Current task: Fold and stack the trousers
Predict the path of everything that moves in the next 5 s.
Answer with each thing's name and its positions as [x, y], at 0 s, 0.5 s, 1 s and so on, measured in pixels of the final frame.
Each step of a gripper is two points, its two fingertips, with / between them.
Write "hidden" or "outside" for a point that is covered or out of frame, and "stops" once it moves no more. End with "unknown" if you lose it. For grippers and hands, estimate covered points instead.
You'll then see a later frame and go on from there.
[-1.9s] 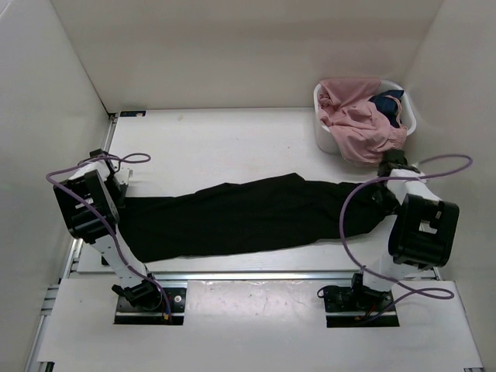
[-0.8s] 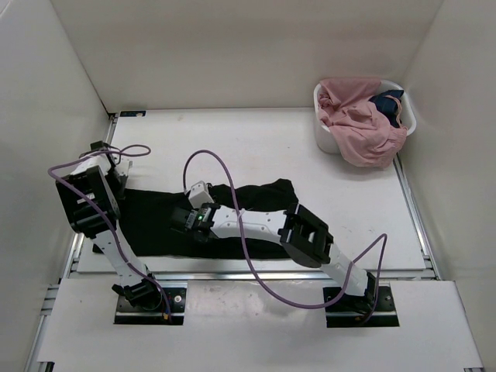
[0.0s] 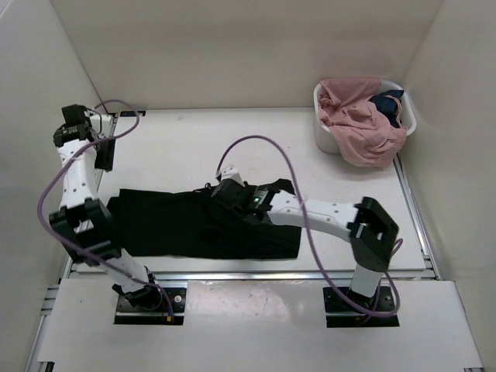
black trousers: [205, 222] [205, 222] [205, 222] [205, 222] [205, 222] [205, 222] [205, 222] [205, 222] [205, 222] [235, 220] [255, 216]
robot's left gripper: [91, 167]/[108, 169] [118, 200]/[134, 203] [118, 199]/[134, 202] [118, 198]/[134, 201] [118, 202]/[135, 205] [117, 201]/[134, 205] [114, 202]/[131, 206] [113, 201]/[131, 205] [112, 202]/[130, 206] [118, 202]/[135, 205] [174, 211]/[187, 217]
robot's right gripper: [233, 216]/[246, 208] [210, 215]/[220, 208] [221, 211]/[221, 211] [222, 213]/[222, 213] [210, 240]/[228, 223] [281, 210]/[304, 215] [274, 213]/[292, 220] [289, 208]/[313, 212] [282, 221]/[302, 224] [305, 220]/[305, 220] [329, 176]/[329, 176]

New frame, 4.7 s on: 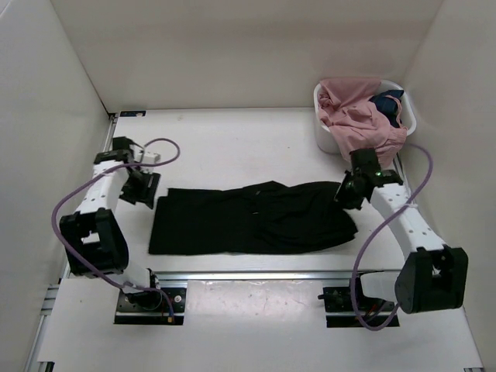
black trousers: [253, 219] [257, 214] [246, 218] [244, 217] [241, 214] [241, 214] [242, 214] [238, 219] [240, 214] [238, 207] [232, 198]
robot's left gripper: [137, 203]/[153, 207] [181, 210]/[193, 215] [194, 213]/[200, 216] [171, 199]/[179, 201] [172, 166]/[183, 172] [218, 195]/[227, 206] [212, 228]/[212, 229] [186, 250]/[188, 271] [188, 233]/[200, 249] [186, 207]/[200, 220] [181, 198]/[196, 211]
robot's right gripper: [336, 205]/[336, 205] [269, 173]/[269, 173] [240, 199]/[240, 199] [196, 213]/[211, 206] [247, 199]/[261, 195] [283, 208]/[290, 209] [282, 214]/[288, 215] [281, 213]/[295, 218] [276, 223]/[293, 226] [269, 219]/[274, 222] [262, 205]/[281, 215]

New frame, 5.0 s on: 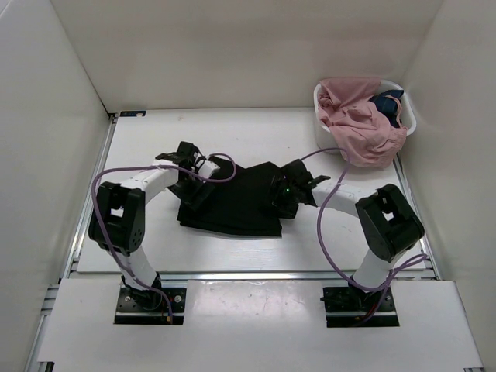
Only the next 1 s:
robot's left gripper: [182, 198]/[197, 210] [143, 160]/[168, 171] [101, 199]/[130, 199]
robot's right gripper: [261, 206]/[276, 215] [302, 167]/[326, 178] [344, 176]/[371, 190]

